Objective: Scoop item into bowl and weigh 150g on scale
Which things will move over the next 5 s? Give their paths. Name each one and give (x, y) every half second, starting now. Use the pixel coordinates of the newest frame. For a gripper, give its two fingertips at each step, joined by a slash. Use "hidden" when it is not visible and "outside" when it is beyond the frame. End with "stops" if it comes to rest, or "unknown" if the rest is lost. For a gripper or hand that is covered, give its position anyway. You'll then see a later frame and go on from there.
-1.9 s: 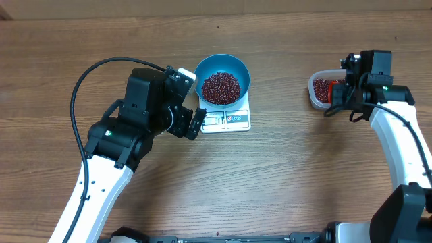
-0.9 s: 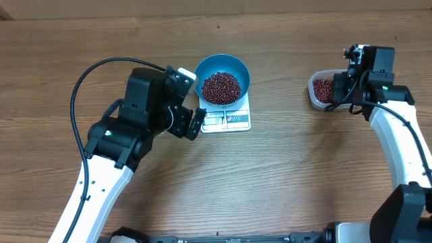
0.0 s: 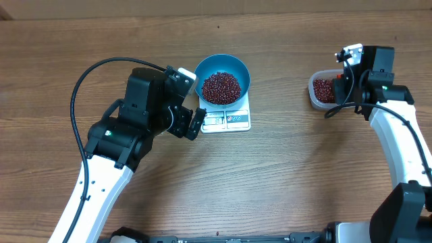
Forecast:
red scoop with blue handle: (342, 85) (340, 86) (335, 88) (338, 91) (338, 93) (335, 93) (336, 93) (338, 93) (340, 94) (343, 95) (348, 94)
robot's right gripper: (344, 83)/(344, 83) (342, 88)/(342, 88) (331, 90)/(331, 90) (337, 90)/(337, 90) (337, 94)/(337, 94) (334, 93)/(334, 93) (335, 93)/(335, 93) (343, 95)/(343, 95) (346, 97)/(346, 97) (348, 98)/(348, 98) (356, 97)/(356, 97)

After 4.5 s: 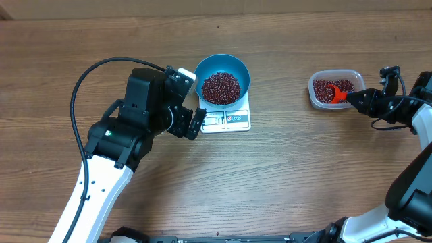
red scoop with blue handle: (343, 95) (348, 94) (348, 91) (351, 84) (344, 79) (309, 81) (282, 80) (264, 75) (247, 70) (240, 65) (241, 63)
robot's right gripper: (348, 98)/(348, 98) (356, 97)/(356, 97) (364, 95)/(364, 95) (368, 91)/(368, 91) (367, 88)/(367, 88) (331, 85)/(331, 85) (298, 83)/(298, 83) (283, 74)/(283, 74) (262, 66)/(262, 66) (256, 64)/(256, 64) (255, 64)/(255, 64)

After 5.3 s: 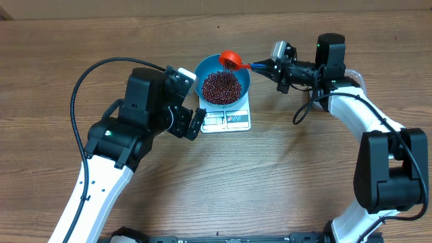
red scoop with blue handle: (240, 63) (239, 62) (240, 58) (273, 62) (306, 66) (337, 69) (346, 77) (343, 83) stops
robot's right gripper: (254, 65)/(255, 65) (254, 65)/(254, 65) (256, 59)/(256, 59) (283, 46)/(283, 46) (313, 66)/(313, 66) (337, 76)/(337, 76) (351, 86)/(351, 86) (343, 88)/(343, 88) (345, 84)/(345, 84) stops

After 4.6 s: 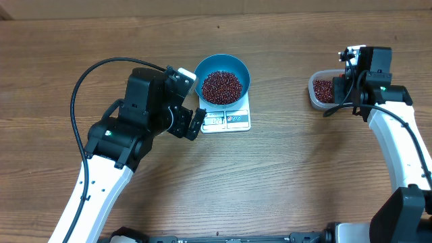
red scoop with blue handle: (344, 82) (343, 83) (342, 84) (342, 84) hidden (332, 92) (335, 92) (343, 90) (348, 85) (344, 84) (331, 83)
robot's right gripper: (345, 84)/(346, 84) (345, 85)/(345, 85) (343, 85)/(343, 85) (343, 86)/(343, 86) (332, 91)/(332, 91) (333, 90)/(333, 90) (342, 92)/(342, 92) (354, 91)/(355, 91) (365, 88)/(365, 88) (362, 87)/(362, 87) (347, 86)/(347, 86)

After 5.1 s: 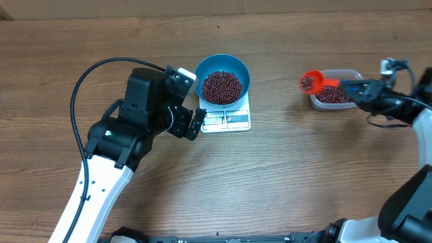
red scoop with blue handle: (323, 82) (285, 74) (259, 70) (247, 69) (244, 68) stops
robot's right gripper: (336, 85)/(336, 85) (301, 74)/(301, 74) (272, 69)/(273, 69) (257, 68)/(257, 68) (253, 70)/(253, 70) stops

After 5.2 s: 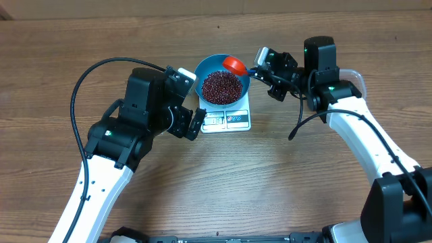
red scoop with blue handle: (241, 68) (279, 43) (336, 70) (351, 86) (340, 93) (336, 94) (335, 93) (334, 93) (333, 92) (333, 91) (337, 89)
robot's right gripper: (252, 71)/(252, 71) (291, 49)/(291, 49) (355, 71)/(355, 71) (351, 89)/(351, 89) (342, 92)/(342, 92) (341, 93)/(341, 93) (336, 94)/(336, 94) (329, 93)/(329, 93) (330, 92)/(330, 92) (339, 86)/(339, 86) (340, 88)/(341, 88)

